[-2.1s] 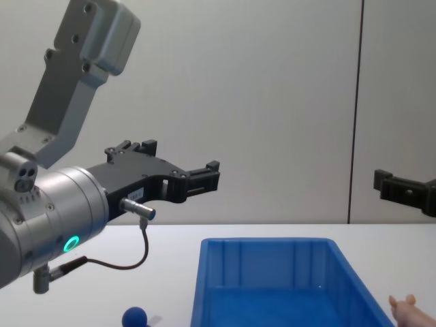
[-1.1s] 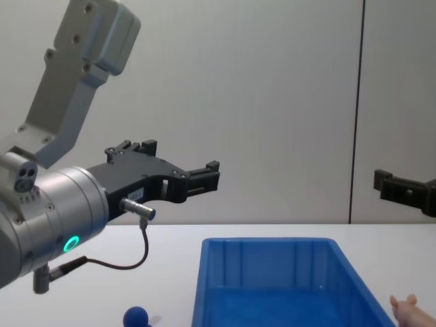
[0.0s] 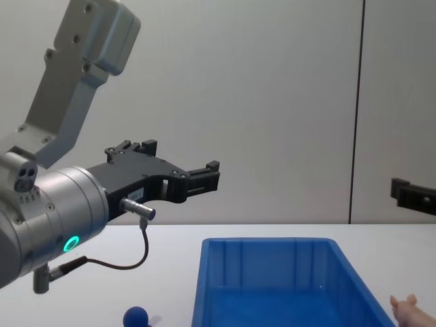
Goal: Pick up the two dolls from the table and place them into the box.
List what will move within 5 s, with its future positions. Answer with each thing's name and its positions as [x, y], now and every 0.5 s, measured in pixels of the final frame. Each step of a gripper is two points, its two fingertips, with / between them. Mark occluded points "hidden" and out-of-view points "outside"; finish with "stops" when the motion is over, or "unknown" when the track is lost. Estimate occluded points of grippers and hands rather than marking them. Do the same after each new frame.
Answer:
brown toy lion: hidden hidden hidden hidden hidden hidden [432, 248] [368, 215] [293, 269] [246, 303] [242, 307]
robot's right gripper: [393, 191]/outside [425, 226]/outside outside outside outside outside outside [357, 226]/[376, 223] [291, 235]/[318, 231] [277, 235]/[327, 229] [317, 232]/[373, 227]

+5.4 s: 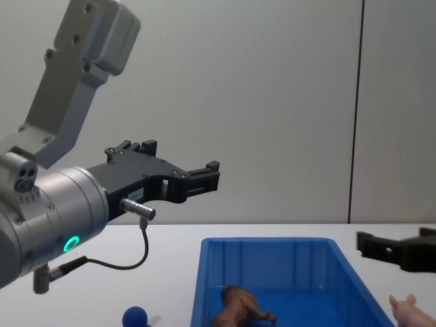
pink toy pig: [414, 317] [414, 317] [414, 317] [413, 298] [411, 279] [410, 260] [352, 280] [297, 299] [300, 309] stops
robot's right gripper: [358, 243]/[418, 239] [381, 272]/outside [383, 311]/outside outside outside [391, 277]/[413, 272] [336, 244]/[357, 240] [297, 242]/[333, 237] [311, 237]/[366, 232] [353, 233]/[412, 230] [368, 232]/[429, 229]

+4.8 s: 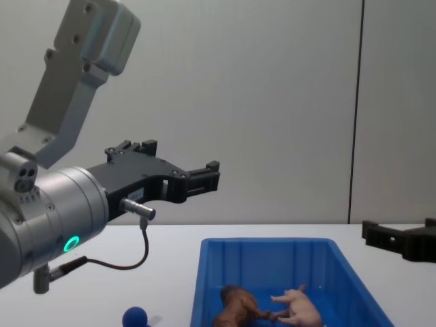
blue toy figure: [136, 324] [136, 324] [136, 324] [136, 324] [136, 324] [136, 324] [136, 324] [138, 304] [151, 252] [201, 225] [247, 202]
robot's left gripper: [153, 151]/[211, 172] [148, 159]/[205, 180] [131, 192]/[187, 212] [113, 237]/[170, 256] [106, 273]/[163, 290] [110, 302]/[165, 319] [123, 319]/outside [130, 302]/[146, 306] [147, 240]/[159, 244] [197, 202]/[204, 204] [251, 188]/[257, 190]
robot's right gripper: [364, 232]/[424, 229] [372, 232]/[432, 229] stops

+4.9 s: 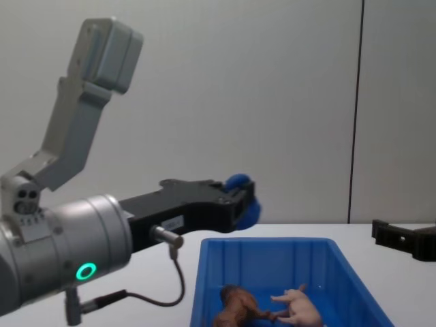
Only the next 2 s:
blue toy figure: [240, 203] [274, 196] [273, 229] [272, 261] [272, 287]
robot's left gripper: [243, 190]/[249, 192] [272, 183]/[278, 185] [281, 181]/[288, 183] [275, 176]/[309, 186] [264, 172]/[322, 190]

